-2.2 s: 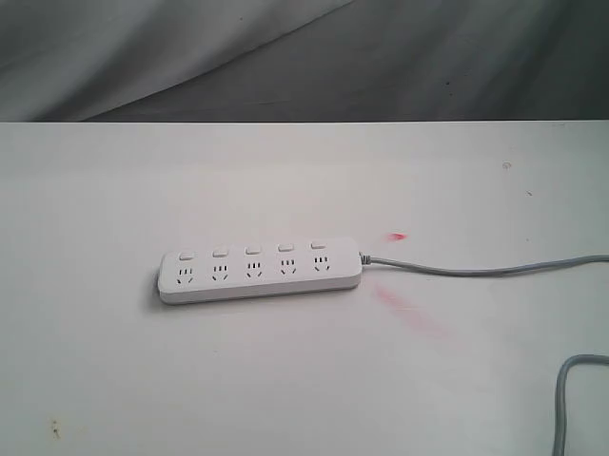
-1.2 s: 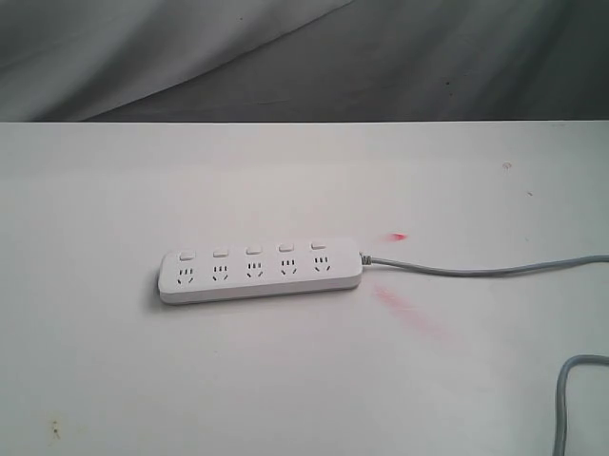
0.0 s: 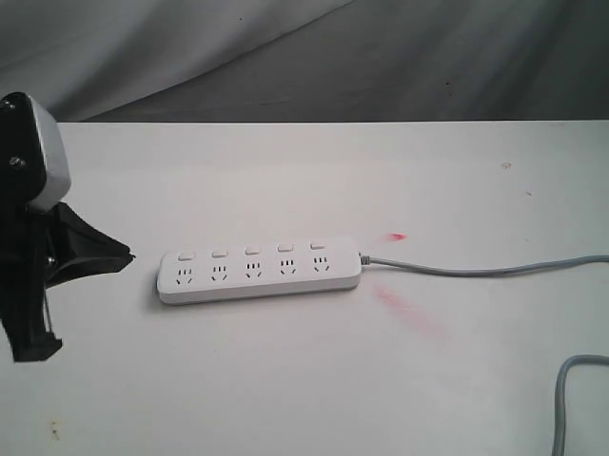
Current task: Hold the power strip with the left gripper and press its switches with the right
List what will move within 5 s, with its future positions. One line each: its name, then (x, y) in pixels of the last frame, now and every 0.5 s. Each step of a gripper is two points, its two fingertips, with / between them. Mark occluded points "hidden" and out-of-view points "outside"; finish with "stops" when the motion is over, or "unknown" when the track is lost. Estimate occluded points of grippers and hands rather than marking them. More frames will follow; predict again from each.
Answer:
robot's left gripper: (97, 249)/(97, 249) (104, 267)/(104, 267) (90, 229)/(101, 276) (101, 230)/(113, 297) (129, 225)/(138, 287) (140, 233)/(149, 290) (141, 248)/(146, 304) (143, 255)/(147, 303) stops

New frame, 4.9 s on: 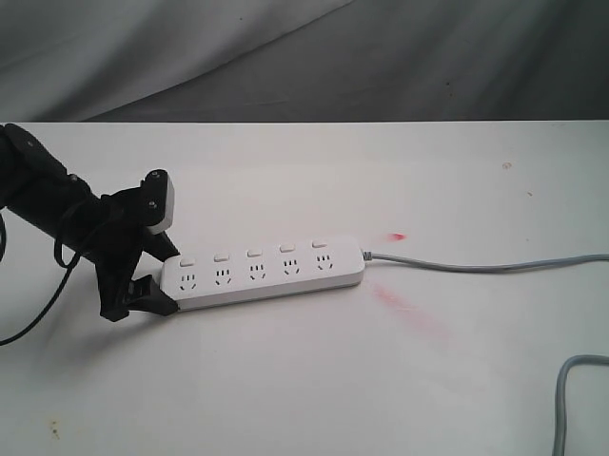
robot's right gripper: outside outside (503, 158)/(503, 158) (343, 105)/(343, 105) (258, 186)/(258, 186) (227, 207)/(227, 207) (186, 221)/(190, 212) (174, 250)/(181, 223) (172, 247)/(179, 219) (178, 260)/(184, 233) (182, 264)/(187, 236)

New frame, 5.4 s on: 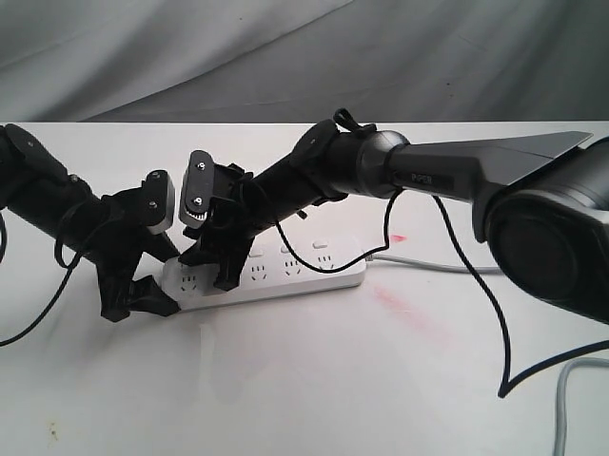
robot's right gripper: (183, 270)/(187, 243) (184, 258)/(187, 230) (205, 246)/(207, 219) (215, 254)/(217, 227) (215, 257)/(217, 231) (216, 261)/(218, 235) (211, 264)/(214, 239) (233, 238)/(234, 213) (245, 248)/(245, 223) (247, 253)/(247, 228) (251, 259)/(252, 235)

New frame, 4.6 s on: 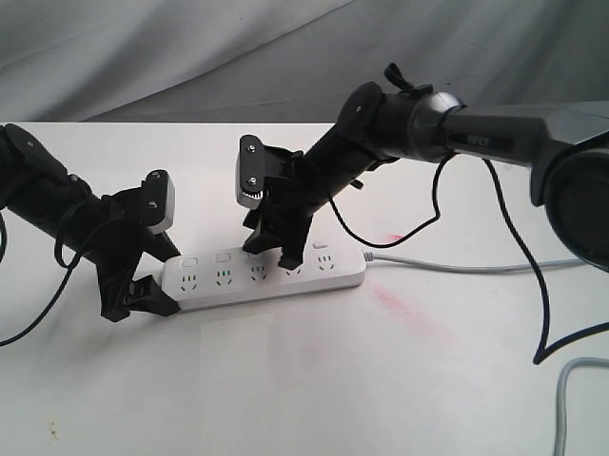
robot's right gripper: (248, 252)/(248, 227) (252, 263)/(254, 239) (251, 226)/(254, 201) (281, 236)/(284, 211) (280, 247)/(284, 223) (276, 252)/(281, 229) (280, 253)/(285, 230) (282, 258)/(288, 236) (289, 241)/(293, 217) (309, 223)/(312, 199) (312, 236)/(315, 213)

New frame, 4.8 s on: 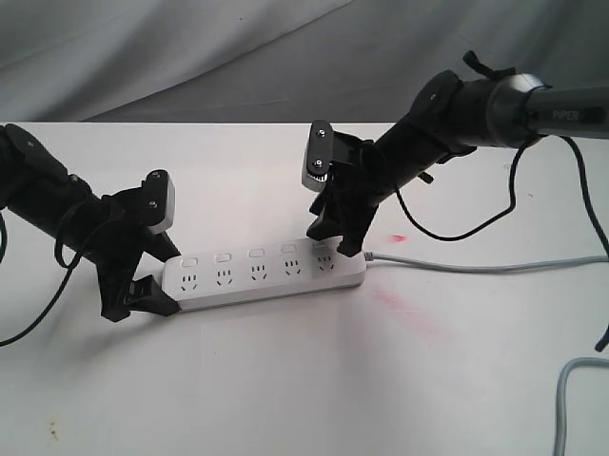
robot's right gripper: (310, 237)/(313, 214) (313, 238)/(316, 215) (313, 240)/(316, 218) (317, 249)/(322, 227) (314, 198)/(320, 174) (329, 153)/(330, 152) (388, 129)/(388, 129) (457, 163)/(457, 163) outside outside outside

